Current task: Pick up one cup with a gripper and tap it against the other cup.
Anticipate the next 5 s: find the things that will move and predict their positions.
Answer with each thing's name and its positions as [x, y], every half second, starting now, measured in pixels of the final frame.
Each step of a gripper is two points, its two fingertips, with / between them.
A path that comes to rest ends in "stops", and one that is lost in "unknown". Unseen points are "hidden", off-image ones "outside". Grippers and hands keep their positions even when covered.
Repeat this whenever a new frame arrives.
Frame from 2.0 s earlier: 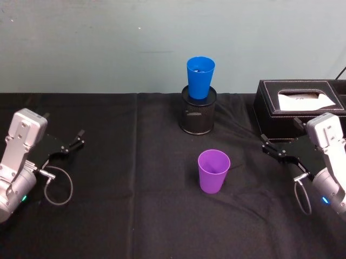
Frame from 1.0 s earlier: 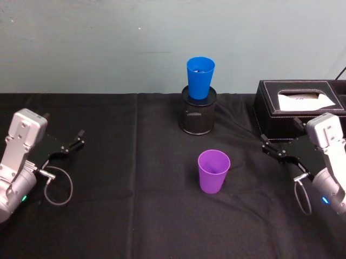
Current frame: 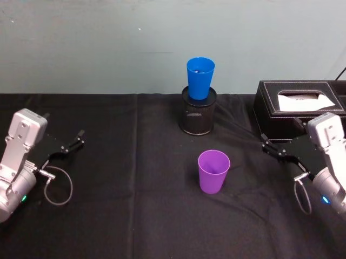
purple plastic cup: [213, 170] [213, 170] [213, 170] [213, 170] [213, 170] [213, 170] [213, 170] [213, 170] [215, 165] [221, 140] [223, 122]
robot's right gripper: [264, 136]/[294, 120] [253, 170]/[281, 151] [232, 193]/[257, 169] [214, 189]/[238, 165] [206, 179]/[230, 158] [199, 171]/[222, 151] [195, 171]/[219, 151] [196, 169]/[217, 152] [198, 166]/[216, 151] [205, 136]/[225, 121] [205, 119]/[225, 104]

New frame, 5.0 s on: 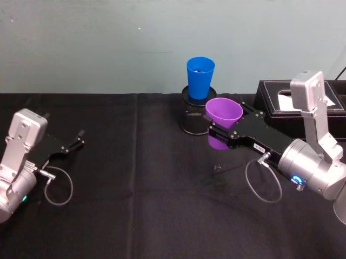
purple plastic cup: [223, 122] [222, 121] [222, 121] [222, 121] [222, 121] [222, 121] [222, 121] [222, 121] [221, 121] [217, 117] [208, 109]
robot's right gripper: [205, 119]/[225, 104] [204, 118]/[225, 103] [205, 118]/[225, 103] [205, 118]/[225, 103] [205, 118]/[225, 103] [205, 118]/[225, 103] [205, 118]/[225, 103] [205, 118]/[225, 103] [205, 118]/[225, 103] [203, 116]/[223, 101] [191, 107]/[210, 93]

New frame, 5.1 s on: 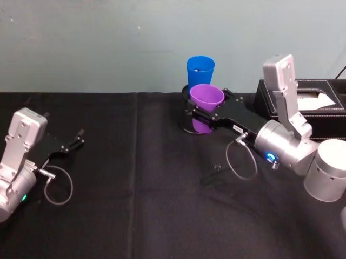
purple plastic cup: [206, 107] [201, 101] [198, 96] [200, 93] [201, 91] [200, 89] [198, 88] stops
robot's right gripper: [189, 104]/[209, 91] [184, 97]/[204, 85] [183, 90]/[202, 80] [184, 86]/[203, 76] [185, 84]/[205, 75] [184, 83]/[204, 73] [181, 80]/[201, 71] stops

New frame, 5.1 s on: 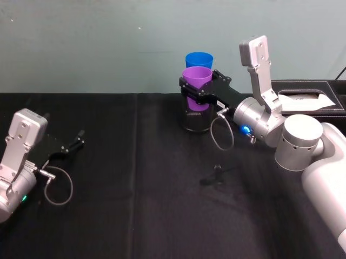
purple plastic cup: [197, 87] [197, 87] [197, 87] [197, 87] [197, 87] [197, 87] [197, 87] [197, 87] [197, 89] [200, 98] [207, 115]
robot's right gripper: [181, 81]/[201, 71] [181, 81]/[201, 71] [181, 81]/[201, 71] [181, 81]/[201, 71] [181, 81]/[201, 71] [181, 81]/[201, 71] [181, 81]/[201, 71] [181, 81]/[201, 71] [181, 82]/[200, 72] [181, 94]/[201, 83] [190, 105]/[210, 93]

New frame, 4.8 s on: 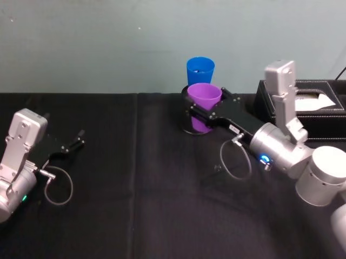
purple plastic cup: [204, 106] [211, 130] [211, 153] [208, 161] [207, 164] [207, 166] [207, 166] [207, 167] stops
robot's right gripper: [187, 100]/[206, 88] [194, 125]/[213, 112] [195, 150]/[213, 136] [192, 158]/[210, 143] [191, 162]/[209, 147] [190, 162]/[209, 148] [189, 164]/[210, 147] [188, 165]/[212, 147] [189, 161]/[214, 141] [194, 149]/[221, 130] [210, 133]/[239, 119]

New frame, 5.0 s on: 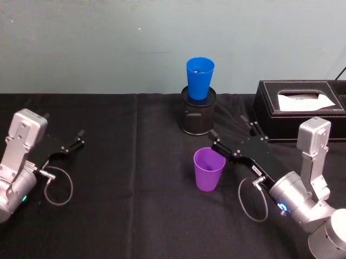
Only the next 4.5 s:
robot's right gripper: [210, 133]/[239, 119] [229, 126]/[261, 118] [236, 132]/[268, 127] stops

